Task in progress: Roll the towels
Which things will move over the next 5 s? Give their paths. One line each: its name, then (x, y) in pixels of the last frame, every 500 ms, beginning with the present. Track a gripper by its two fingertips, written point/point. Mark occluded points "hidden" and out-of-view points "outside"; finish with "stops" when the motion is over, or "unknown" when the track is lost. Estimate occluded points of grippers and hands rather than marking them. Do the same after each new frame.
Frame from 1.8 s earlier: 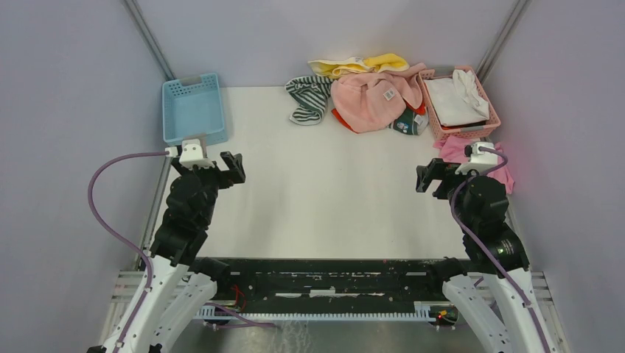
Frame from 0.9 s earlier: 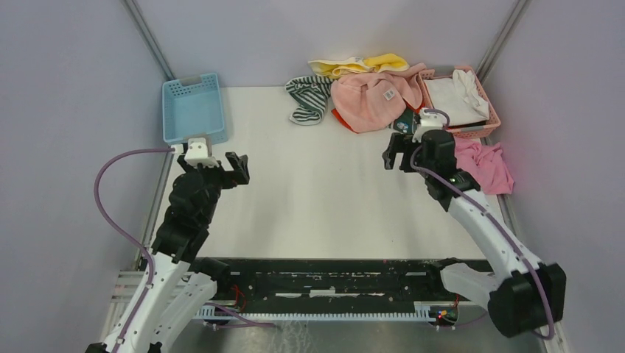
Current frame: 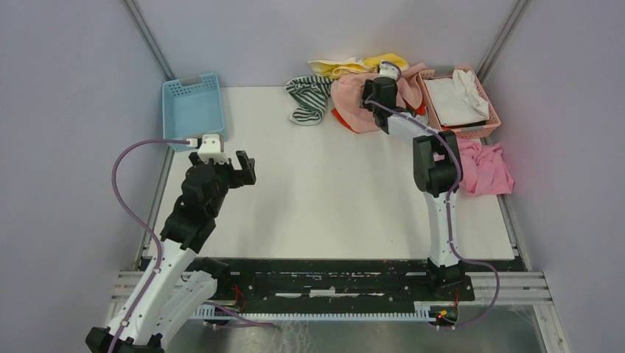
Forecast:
salmon pink towel: (376, 97) (373, 89) (356, 99) (327, 149) (333, 182) (367, 188) (368, 188) (357, 173) (326, 166) (300, 175) (297, 175)
yellow towel: (359, 66) (358, 67) hidden (369, 83) stops
robot's left gripper: (223, 159)/(252, 158) (222, 159)/(251, 158) (224, 154)/(253, 154) (237, 157)/(263, 157) (257, 185)/(279, 181) (283, 198)/(304, 195) (312, 196)/(327, 195) (310, 188)/(310, 188) (260, 138)/(266, 138) (224, 176)/(248, 172) (213, 188)/(232, 175)
robot's right gripper: (367, 98)/(381, 99) (377, 101)/(377, 101) (334, 63)/(334, 63) (314, 104)/(316, 102) (402, 156)/(406, 156) (385, 171)/(408, 171) (405, 195)/(430, 201) (402, 195)/(402, 195) (407, 147)/(411, 148) (388, 173)/(405, 175) (343, 192)/(359, 190)

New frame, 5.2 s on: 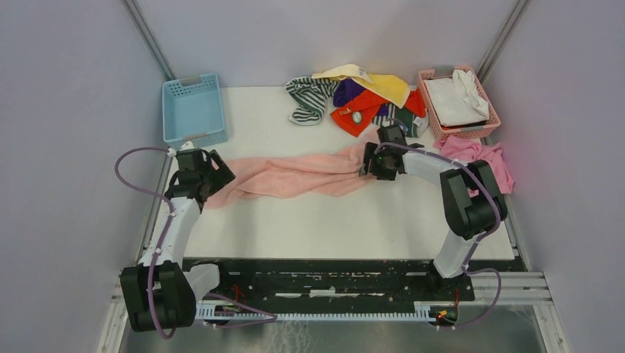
robot's left gripper: (212, 188)/(231, 174) (211, 201)/(225, 187) (217, 210)/(227, 202) (222, 210)/(228, 206) (218, 185)/(218, 185) (208, 166)/(208, 166) (209, 167)/(209, 167) (204, 157)/(204, 157) (186, 143)/(186, 143) (194, 156)/(194, 156) (195, 159)/(195, 159)
robot's right gripper: (361, 174)/(378, 177) (373, 167)/(391, 173) (364, 183)/(384, 186) (365, 179)/(385, 182) (365, 182)/(386, 183) (373, 183)/(393, 185) (366, 171)/(382, 174) (373, 164)/(373, 164) (401, 140)/(414, 139) (384, 192)/(400, 190) (382, 189)/(382, 189)

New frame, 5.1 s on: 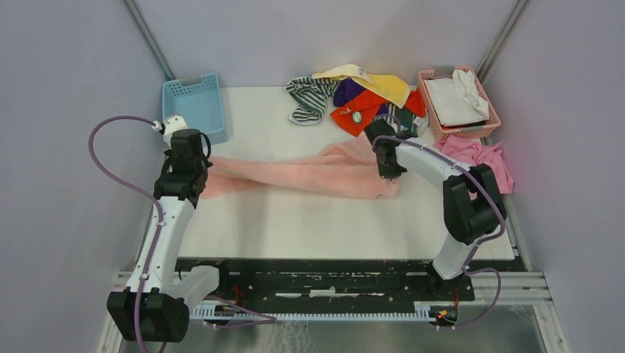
salmon pink towel: (305, 174) (300, 173) (299, 176) (299, 176) (300, 176) (305, 173) (305, 150) (311, 169) (320, 201) (320, 196) (320, 188)
robot's left gripper: (192, 159)/(192, 159) (188, 160)/(188, 160) (189, 160)/(189, 160) (189, 160)/(189, 160) (190, 161)/(190, 161) (189, 160)/(189, 160) (164, 125)/(164, 125) (120, 146)/(120, 146) (201, 159)/(201, 159) (207, 142)/(207, 142) (206, 156)/(206, 156)
robot's right gripper: (394, 176)/(394, 176) (390, 161)/(407, 155) (401, 184)/(414, 184) (392, 188)/(401, 188) (393, 188)/(401, 189) (403, 186)/(403, 186) (444, 126)/(444, 126) (488, 144)/(488, 144) (426, 148)/(426, 148) (421, 131)/(421, 131) (428, 157)/(428, 157)

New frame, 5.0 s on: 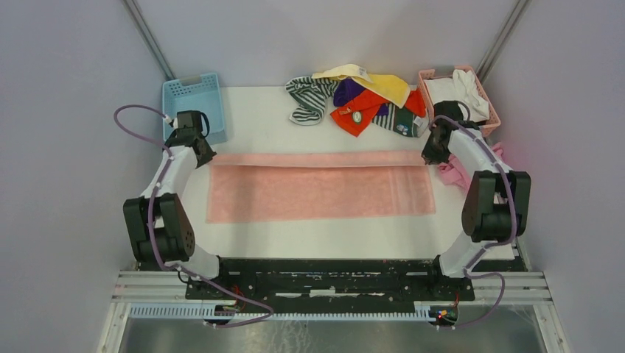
salmon pink towel: (320, 187) (320, 194) (320, 197) (320, 201) (319, 202) (318, 203) (318, 199) (316, 195) (314, 191) stops
robot's left gripper: (204, 161)/(204, 161) (200, 196)/(200, 196) (199, 207)/(199, 207) (197, 214)/(197, 214) (201, 231)/(203, 227) (197, 212)/(207, 193) (219, 203)/(230, 187) (217, 189)/(229, 172) (204, 167)/(227, 154) (207, 169)/(232, 159) (207, 169)/(233, 159)
robot's right gripper: (429, 163)/(429, 163) (435, 198)/(435, 198) (437, 201)/(437, 201) (436, 212)/(436, 212) (430, 219)/(435, 223) (426, 188)/(447, 200) (401, 170)/(418, 179) (401, 159)/(418, 168) (417, 167)/(435, 173) (418, 190)/(431, 194) (419, 191)/(419, 191)

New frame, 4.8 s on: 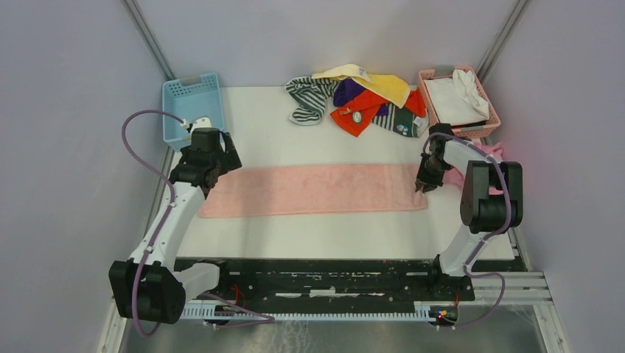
salmon pink towel: (313, 190) (329, 186) (360, 178) (341, 184) (330, 186) (325, 186) (323, 186) stops
robot's left gripper: (207, 169)/(233, 159) (207, 169)/(233, 159) (219, 172)/(244, 165) (234, 188)/(257, 180) (248, 205)/(263, 198) (260, 197)/(267, 193) (251, 196)/(262, 190) (264, 201)/(269, 198) (261, 202)/(266, 200) (248, 196)/(262, 188) (264, 199)/(276, 194)
robot's right gripper: (417, 191)/(420, 192) (441, 166)/(441, 166) (438, 142)/(438, 142) (361, 158)/(361, 158) (306, 172)/(306, 172) (292, 188)/(292, 188) (290, 188)/(290, 188) (286, 187)/(286, 187) (271, 192)/(284, 189) (328, 173)/(346, 171) (348, 181)/(367, 179)

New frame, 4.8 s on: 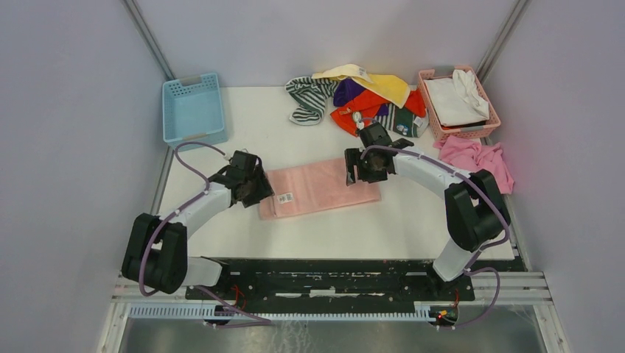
salmon pink towel: (319, 187) (319, 187) (319, 187) (318, 185) (314, 175) (312, 175) (312, 178) (312, 181) (312, 184) (311, 187) (308, 188)
robot's left gripper: (259, 200)/(273, 193) (271, 198)/(281, 193) (278, 191)/(285, 188) (279, 195)/(282, 194) (289, 152)/(289, 152) (270, 170)/(270, 170) (266, 173)/(266, 173) (260, 188)/(261, 188) (244, 192)/(256, 189) (261, 185)/(268, 182) (247, 200)/(254, 196)
robot's right gripper: (347, 183)/(367, 181) (348, 180)/(368, 178) (351, 178)/(371, 177) (353, 181)/(373, 180) (361, 177)/(383, 176) (359, 181)/(380, 180) (360, 188)/(376, 188) (362, 189)/(374, 188) (361, 189)/(379, 189) (350, 173)/(363, 173) (352, 194)/(363, 196)

